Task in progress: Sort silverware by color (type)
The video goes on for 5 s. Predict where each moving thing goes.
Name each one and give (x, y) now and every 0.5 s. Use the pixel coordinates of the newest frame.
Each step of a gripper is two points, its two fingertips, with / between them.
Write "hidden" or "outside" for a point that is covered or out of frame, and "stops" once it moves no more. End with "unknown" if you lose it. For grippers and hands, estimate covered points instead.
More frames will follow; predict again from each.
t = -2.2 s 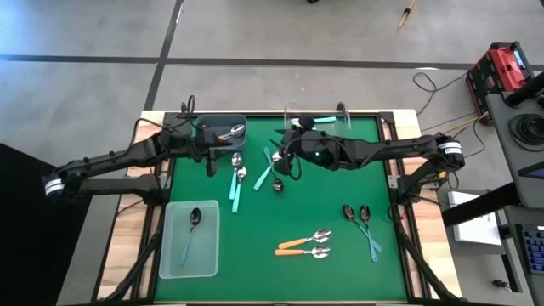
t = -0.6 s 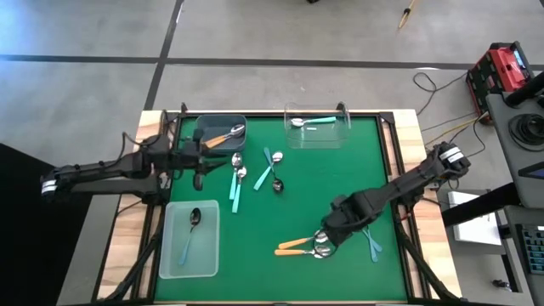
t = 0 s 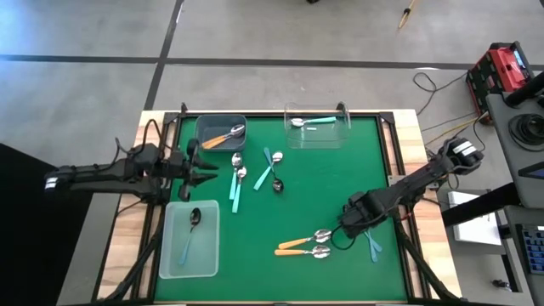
dark spoon with blue handle: (370, 233) (370, 233) (370, 233) (369, 231) (367, 226) (347, 214) (317, 193) (292, 180) (282, 177) (280, 173) (280, 171)
robot's left gripper: (218, 170)/(217, 175) (217, 179)/(216, 184) (218, 179)/(216, 185) (218, 179)/(216, 185) (218, 179)/(216, 184) (224, 179)/(223, 184) (243, 177)/(243, 182) (257, 178)/(257, 183) (273, 175)/(274, 186) (279, 169)/(282, 181) (284, 173)/(285, 176)
robot's right gripper: (364, 226)/(371, 223) (363, 227)/(370, 223) (364, 226)/(370, 223) (362, 225)/(362, 225) (361, 217)/(361, 217) (340, 205)/(341, 205) (309, 183)/(309, 183) (286, 173)/(286, 173) (277, 173)/(277, 173) (276, 168)/(276, 168) (277, 166)/(277, 165)

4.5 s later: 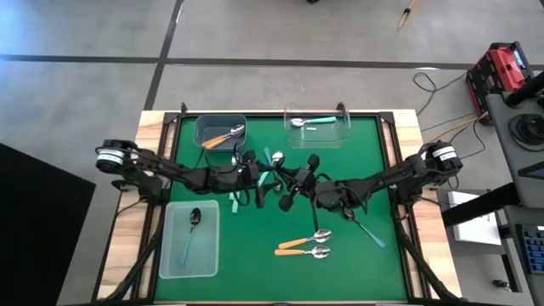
dark spoon with blue handle: (280, 173) (280, 171) (279, 173) (279, 178) stops
robot's left gripper: (279, 169)/(282, 181) (284, 173)/(285, 176) (285, 181)/(285, 181) (282, 192)/(282, 192) (281, 194)/(281, 194) (280, 189)/(280, 191) (277, 176)/(277, 186) (268, 169)/(268, 180) (275, 173)/(275, 185) (285, 175)/(285, 187) (284, 177)/(284, 178)
robot's right gripper: (276, 168)/(276, 168) (277, 166)/(277, 165) (275, 168)/(278, 164) (269, 179)/(274, 170) (269, 181)/(269, 180) (271, 181)/(271, 181) (276, 175)/(276, 175) (281, 176)/(281, 176) (280, 179)/(280, 179) stops

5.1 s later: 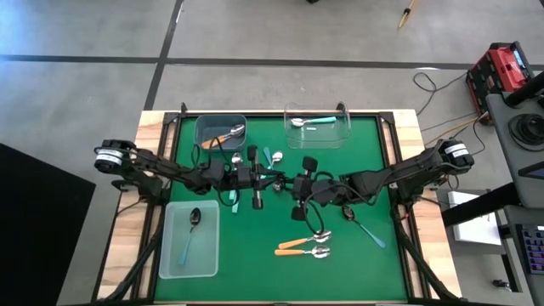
dark spoon with blue handle: (278, 181) (276, 178) (255, 191) (213, 216) (198, 231) (193, 233) (191, 236) stops
robot's left gripper: (284, 177)/(284, 177) (280, 175)/(280, 175) (261, 186)/(261, 186) (223, 198)/(223, 198) (210, 205)/(210, 205) (204, 211)/(204, 211) (205, 215)/(205, 215) stops

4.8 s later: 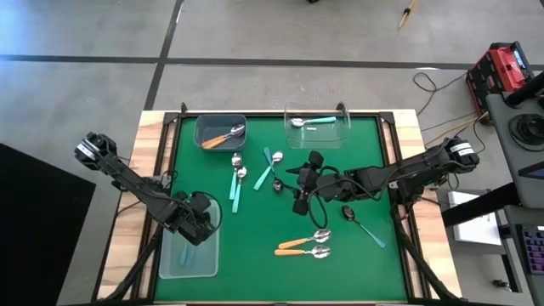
silver spoon with orange handle: (305, 240) (305, 240) (305, 240) (305, 240) (305, 239) (305, 238) (305, 236) (301, 230) (292, 216) (281, 191) (272, 162)
robot's left gripper: (203, 216)/(204, 217) (210, 217)/(211, 219) (236, 228)/(235, 230) (239, 223)/(238, 225) (247, 219)/(247, 222) (250, 211)/(250, 213) (241, 197)/(241, 200) (228, 187)/(228, 190) (221, 180)/(221, 183) (224, 176)/(224, 178) (242, 155)/(244, 164)
robot's right gripper: (282, 183)/(285, 171) (284, 186)/(288, 175) (294, 212)/(299, 202) (296, 231)/(301, 223) (303, 240)/(306, 229) (307, 242)/(308, 231) (307, 239)/(308, 228) (306, 235)/(307, 233) (301, 226)/(301, 225) (280, 188)/(280, 188) (277, 156)/(277, 156)

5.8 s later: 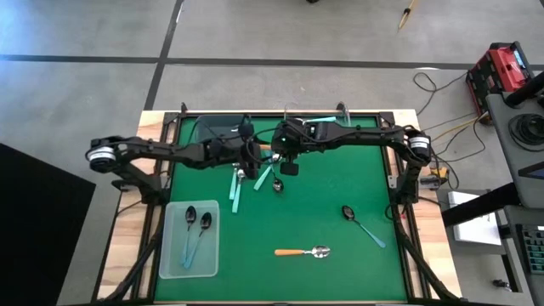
silver spoon with orange handle: (274, 147) (274, 147) (274, 146) (272, 146) (261, 142) (235, 137) (218, 133) (212, 130) stops
robot's left gripper: (271, 145)/(272, 156) (276, 144)/(277, 154) (275, 146)/(276, 149) (275, 147)/(276, 147) (267, 142)/(267, 143) (233, 133)/(233, 134) (216, 131)/(216, 132) (207, 127)/(207, 128) (207, 127)/(208, 127) (209, 126)/(209, 126) (211, 124)/(212, 125)
robot's right gripper: (280, 150)/(280, 149) (280, 150)/(280, 149) (281, 150)/(281, 149) (281, 150)/(281, 149) (278, 150)/(279, 144) (268, 134)/(269, 126) stops

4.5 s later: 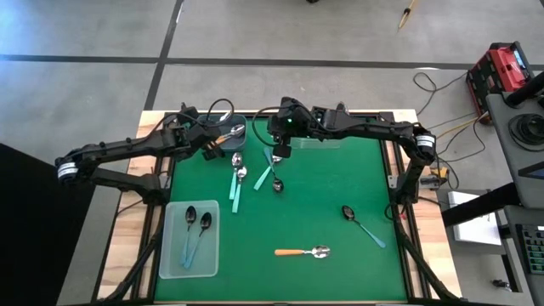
silver spoon with orange handle: (212, 128) (212, 128) (216, 128) (216, 131) (217, 133) (218, 134) stops
robot's left gripper: (209, 126)/(209, 126) (211, 124)/(212, 125) (213, 126)/(213, 127) (213, 127)/(213, 128) (213, 130)/(213, 131) (218, 134)/(218, 135) (220, 138)/(220, 139) (221, 139)/(221, 140) (220, 133)/(221, 137) (220, 132)/(223, 138) (220, 128)/(224, 138)

